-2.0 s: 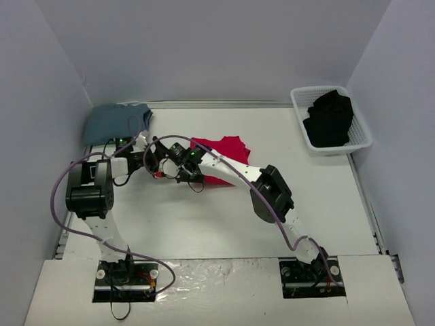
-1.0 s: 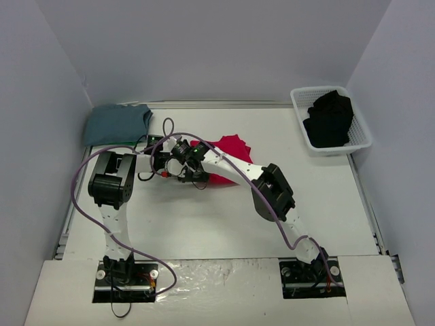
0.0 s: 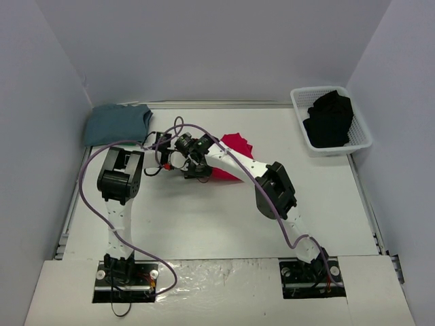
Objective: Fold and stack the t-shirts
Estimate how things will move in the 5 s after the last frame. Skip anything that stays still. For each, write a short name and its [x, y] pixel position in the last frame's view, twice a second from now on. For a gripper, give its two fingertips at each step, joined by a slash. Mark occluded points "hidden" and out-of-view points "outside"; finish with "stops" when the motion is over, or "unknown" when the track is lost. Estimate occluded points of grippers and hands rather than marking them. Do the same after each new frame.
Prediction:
red t-shirt: [222, 158] [222, 158] [223, 158] [223, 158] [223, 160] [197, 151] [173, 140] [169, 138] [174, 137] [170, 137] [162, 128]
robot's left gripper: [206, 176]/[213, 164] [207, 176]/[213, 165] [210, 171]/[212, 168] [212, 170]/[212, 169] [212, 171]/[212, 171] [183, 157]/[184, 156] [155, 134]/[157, 134] [154, 142]/[155, 142] [160, 131]/[161, 132] [152, 125]/[153, 126] [152, 119]/[154, 120]
robot's right gripper: [208, 175]/[208, 173] [207, 174]/[208, 173] [208, 175]/[208, 173] [208, 184]/[209, 169] [230, 204]/[231, 180] [259, 190]/[269, 172] [262, 198]/[272, 184] stops

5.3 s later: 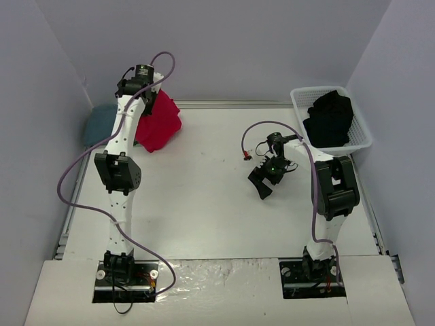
red t-shirt: [157, 122] [153, 118] [157, 114] [151, 108] [143, 105] [137, 104] [131, 108] [129, 113] [127, 118] [125, 121] [123, 122]
robot's left gripper: [142, 114]/[143, 115] [140, 113]/[142, 113] [146, 108]/[148, 109] [138, 105]/[139, 105] [130, 103]/[132, 103] [122, 102]/[124, 102] [113, 105]/[115, 105] [109, 107]/[111, 107] [106, 109]/[109, 110] [94, 104]/[109, 109] [97, 116]/[115, 119]

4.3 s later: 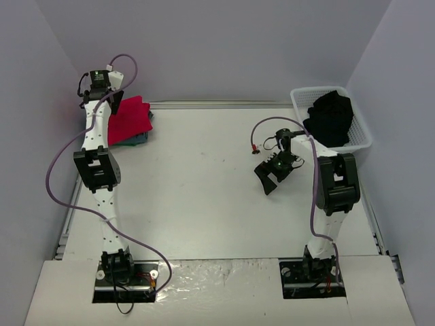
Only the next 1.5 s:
robot's left gripper: [97, 106]/[110, 111] [95, 111]/[111, 116] [115, 141]/[139, 146] [123, 163]/[146, 170]
robot's right gripper: [267, 196]/[279, 184] [267, 195]/[279, 184] [266, 193]/[277, 182] [264, 173]/[275, 159]

